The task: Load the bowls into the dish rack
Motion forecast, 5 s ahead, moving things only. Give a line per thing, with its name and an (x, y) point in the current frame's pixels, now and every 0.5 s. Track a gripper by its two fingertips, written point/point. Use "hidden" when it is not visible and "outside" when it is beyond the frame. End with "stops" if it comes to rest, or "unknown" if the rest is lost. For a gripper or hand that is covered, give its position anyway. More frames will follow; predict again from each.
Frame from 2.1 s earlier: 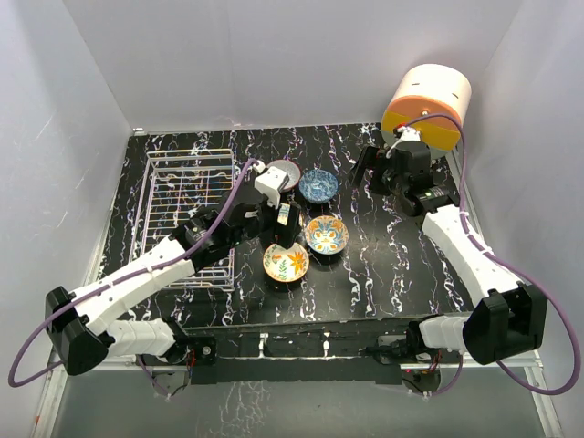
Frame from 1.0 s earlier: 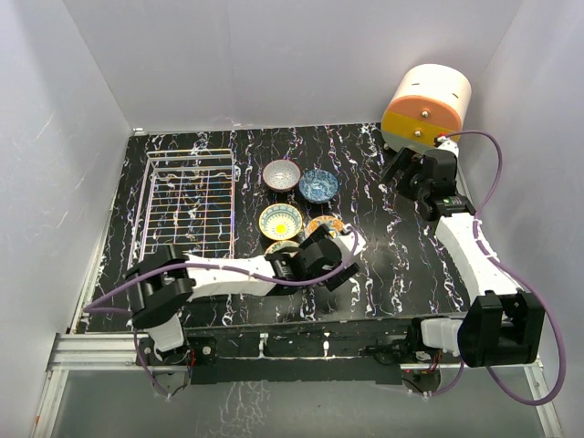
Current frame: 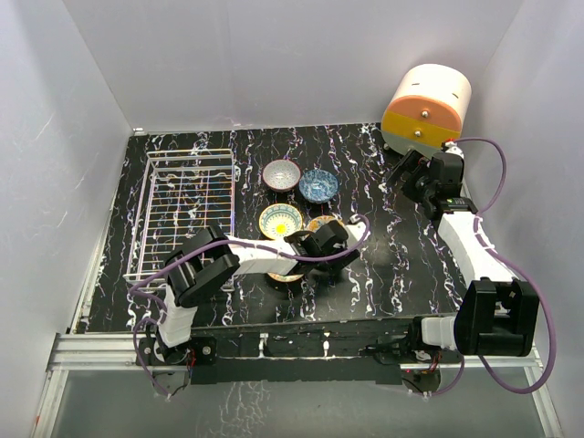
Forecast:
orange and blue patterned bowl: (327, 235) (326, 232) (321, 223) (306, 206) (232, 168) (200, 182) (207, 187) (209, 187) (213, 187) (212, 192) (210, 195)
left gripper: (339, 265)/(322, 248) (332, 257)/(323, 247) (325, 245)/(321, 240) (314, 228)/(311, 225) (247, 168)/(243, 170) (205, 167)/(202, 171) (207, 169)/(205, 174) (210, 169)/(207, 173) (210, 169)/(207, 176) (206, 175)/(192, 203) (201, 178)/(185, 207)

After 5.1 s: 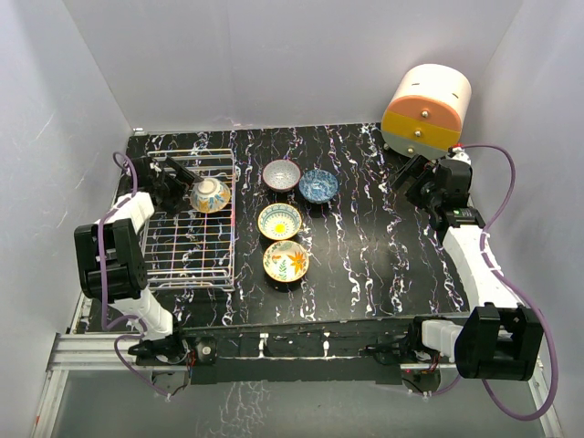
orange and blue patterned bowl: (210, 195) (210, 195) (210, 195) (210, 195) (210, 195) (210, 195) (209, 211) (209, 238) (213, 245) stops
left gripper: (200, 178)/(184, 208) (195, 176)/(174, 202) (209, 176)/(186, 186) (220, 184)/(198, 188) (220, 184)/(201, 186) (219, 184)/(202, 187) (215, 199)/(198, 202) (212, 227)/(193, 232) (210, 234)/(189, 241) (211, 224)/(189, 231) (221, 214)/(201, 220)

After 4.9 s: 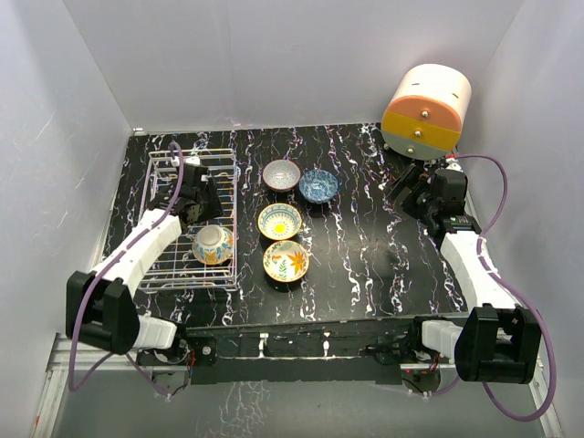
orange and blue patterned bowl: (213, 245) (213, 245) (213, 250) (213, 256) (213, 256) (213, 257) (213, 258) (212, 259) (212, 260) (212, 263) (212, 265)
left gripper: (220, 214)/(200, 220) (225, 216)/(206, 221) (220, 227)/(201, 231) (219, 233)/(199, 237) (221, 227)/(200, 231) (221, 228)/(201, 233) (219, 236)/(198, 241) (218, 238)/(195, 243) stops

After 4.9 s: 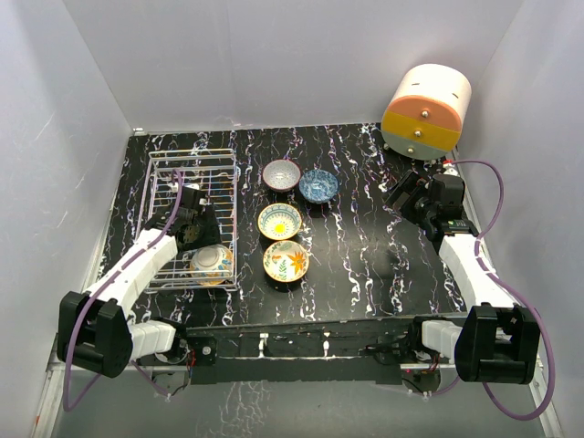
cream bowl with orange flower: (286, 261) (286, 261) (286, 261) (286, 261) (285, 260) (279, 256) hidden (254, 209) (221, 193) (210, 185) (216, 185)
left gripper: (218, 243)/(195, 247) (250, 247)/(229, 247) (290, 256)/(270, 251) (304, 284)/(285, 272) (305, 290)/(288, 274) (293, 277)/(289, 272) (298, 273)/(294, 269) (276, 225)/(272, 227) (237, 189)/(233, 192) (219, 169)/(216, 174) (220, 169)/(217, 173)

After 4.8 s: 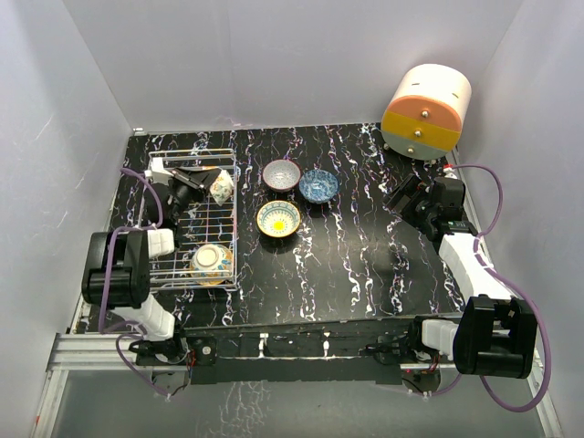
cream bowl with orange flower: (217, 185) (215, 185) (213, 187) (210, 190) (208, 192) (206, 193) (206, 193) (206, 193) (206, 194) (201, 202) (186, 228)
left gripper: (222, 169)/(219, 173) (216, 168)/(213, 173) (206, 177)/(202, 184) (203, 177)/(190, 204) (194, 179)/(176, 210) (201, 177)/(178, 196) (214, 176)/(190, 183) (218, 180)/(196, 183) (217, 183)/(198, 186) (210, 191)/(194, 194) (196, 213)/(179, 218)
right gripper: (386, 204)/(403, 218) (387, 204)/(404, 218) (387, 204)/(404, 218) (387, 204)/(404, 218) (387, 204)/(404, 218) (387, 204)/(404, 218) (386, 205)/(404, 219) (385, 206)/(403, 220) (383, 208)/(402, 222) (381, 212)/(400, 227) (377, 218)/(397, 234)

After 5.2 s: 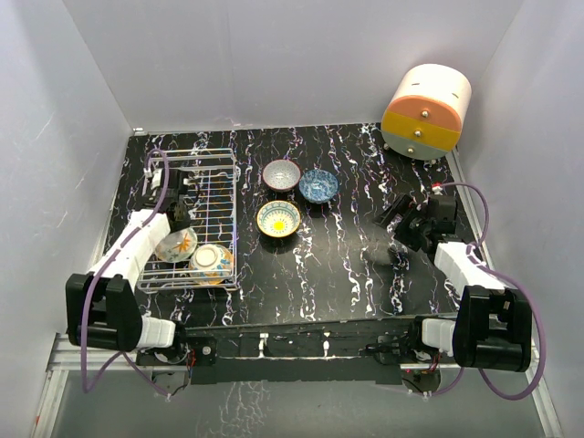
cream bowl with orange flower: (175, 244) (168, 252) (168, 251) (168, 251) (167, 254) (164, 266) stops
left gripper: (188, 226)/(171, 232) (180, 235)/(161, 244) (184, 223)/(162, 235) (189, 212)/(168, 223) (186, 220)/(168, 229) (185, 229)/(166, 239) (202, 208)/(181, 218) (268, 219)/(248, 214) (296, 244)/(278, 231) (290, 249)/(276, 235) (281, 241)/(276, 235)

